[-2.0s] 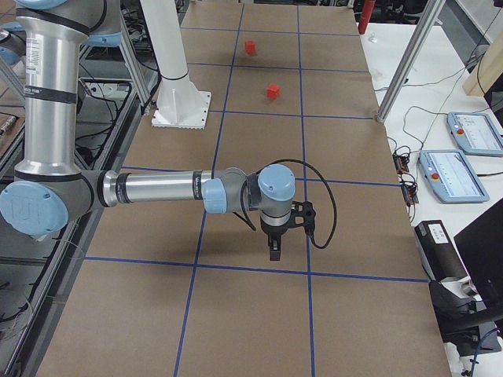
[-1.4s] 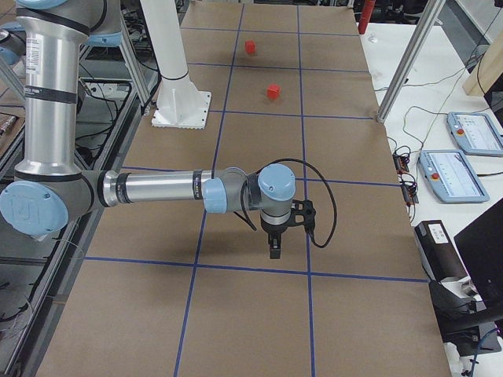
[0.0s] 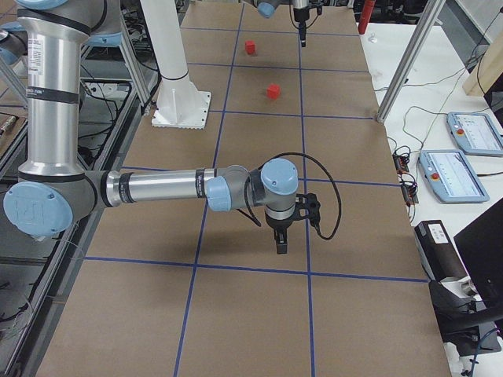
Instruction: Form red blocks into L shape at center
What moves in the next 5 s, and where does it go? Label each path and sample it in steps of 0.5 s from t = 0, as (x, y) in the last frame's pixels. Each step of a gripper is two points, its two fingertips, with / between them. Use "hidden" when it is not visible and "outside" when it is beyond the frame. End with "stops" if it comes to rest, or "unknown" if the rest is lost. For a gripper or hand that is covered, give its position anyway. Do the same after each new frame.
red block: (273, 91) (273, 91) (273, 91) (273, 91) (273, 92) (273, 92) (276, 95) (285, 102) (291, 107) stops
robot's left gripper: (303, 39)/(303, 46) (286, 67)/(282, 74) (280, 80)/(274, 87) (275, 85)/(269, 92) (272, 88)/(266, 95) (271, 90)/(266, 96) (274, 92)/(270, 96) (285, 101)/(283, 106) (287, 106)/(287, 112) stops

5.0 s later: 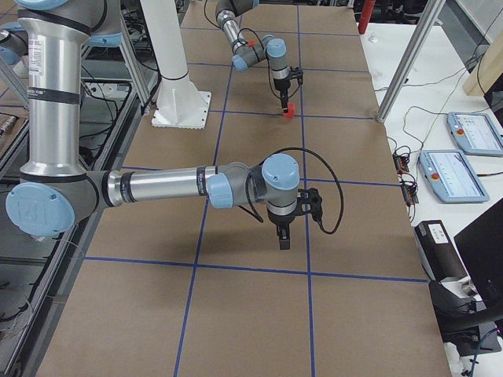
red block: hidden (271, 196) (271, 196) (271, 196) (271, 196) (271, 196) (276, 178) (276, 155) (272, 131) (267, 108) (269, 105)
robot's left gripper: (286, 103)/(285, 112) (300, 80)/(301, 89) (308, 44)/(308, 52) (309, 31)/(310, 38) (309, 31)/(309, 38) (308, 31)/(308, 38) (307, 31)/(307, 38) (305, 25)/(304, 33) (305, 20)/(303, 28) stops
robot's right gripper: (281, 218)/(284, 244) (286, 199)/(292, 223) (286, 178)/(292, 199) (277, 176)/(283, 194) (268, 182)/(274, 200) (264, 188)/(270, 205) (269, 186)/(273, 196) (277, 136)/(280, 145) (261, 101)/(263, 109) (261, 98)/(261, 105) (267, 103)/(266, 109)

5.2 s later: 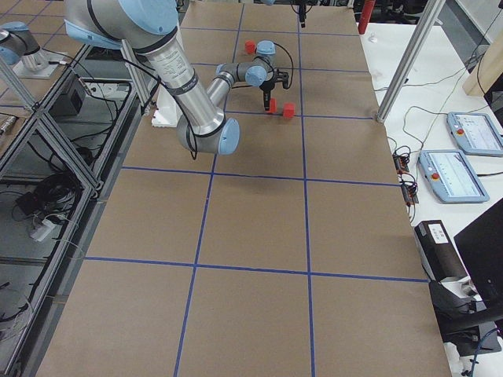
red block: (270, 106) (273, 107) (276, 109) (278, 110) stops
robot's left gripper: (303, 19)/(302, 28) (303, 19)/(302, 28) (303, 19)/(302, 28) (303, 19)/(302, 28) (303, 19)/(302, 28) (303, 20)/(302, 28) (303, 20)/(302, 28) (302, 20)/(301, 28) (295, 20)/(294, 27) (278, 25)/(280, 31) (260, 30)/(263, 37)
robot's right gripper: (268, 103)/(268, 110) (271, 106)/(271, 113) (273, 107)/(273, 114) (274, 107)/(274, 114) (275, 107)/(275, 114) (276, 107)/(276, 114) (276, 107)/(277, 114) (277, 104)/(278, 114) (284, 96)/(285, 108) (291, 97)/(293, 111) (296, 105)/(298, 119)

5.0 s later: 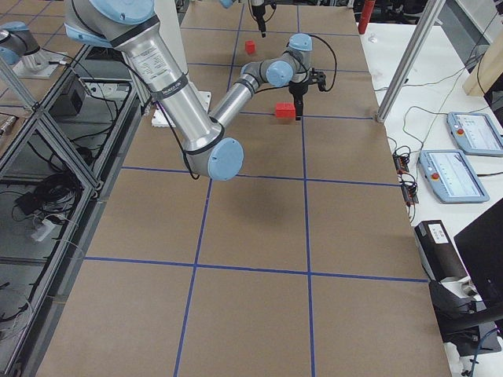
red block: (250, 47) (250, 47) (250, 47) (250, 47) (253, 47) (258, 46) (263, 45) hidden hidden hidden hidden
robot's left gripper: (259, 30)/(262, 37) (252, 34)/(255, 41) (248, 38)/(251, 46) (247, 41)/(249, 49) (249, 43)/(250, 49) (251, 41)/(252, 46) (264, 45)/(266, 49) (275, 54)/(280, 59) (286, 73)/(294, 76) (292, 85)/(301, 86) (287, 92)/(297, 92)
robot's right gripper: (296, 106)/(298, 120) (296, 107)/(298, 121) (296, 108)/(298, 122) (296, 109)/(298, 123) (296, 109)/(298, 123) (296, 109)/(297, 123) (295, 114)/(298, 128) (299, 126)/(304, 140) (300, 135)/(306, 149) (298, 134)/(305, 149) (297, 129)/(304, 144)

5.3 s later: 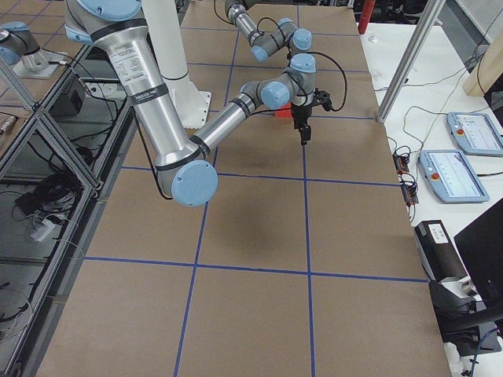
robot's left gripper: (286, 94)/(296, 94) (289, 101)/(298, 101) stops

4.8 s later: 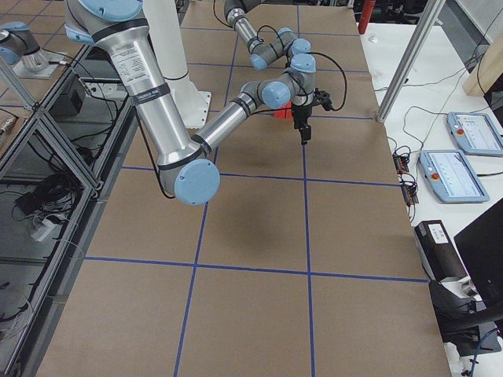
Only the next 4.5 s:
robot's left gripper: (283, 103)/(293, 104) (280, 100)/(297, 102) (281, 86)/(297, 89) (292, 68)/(305, 75) (310, 44)/(317, 54) (314, 14)/(315, 24) outside outside outside outside
robot's right gripper: (297, 129)/(304, 144) (297, 129)/(304, 143) (297, 127)/(304, 141) (304, 133)/(310, 148) (314, 155)/(318, 173) (310, 189)/(314, 211) (295, 212)/(298, 238) (288, 221)/(289, 248) (284, 223)/(285, 250) (281, 225)/(281, 252)

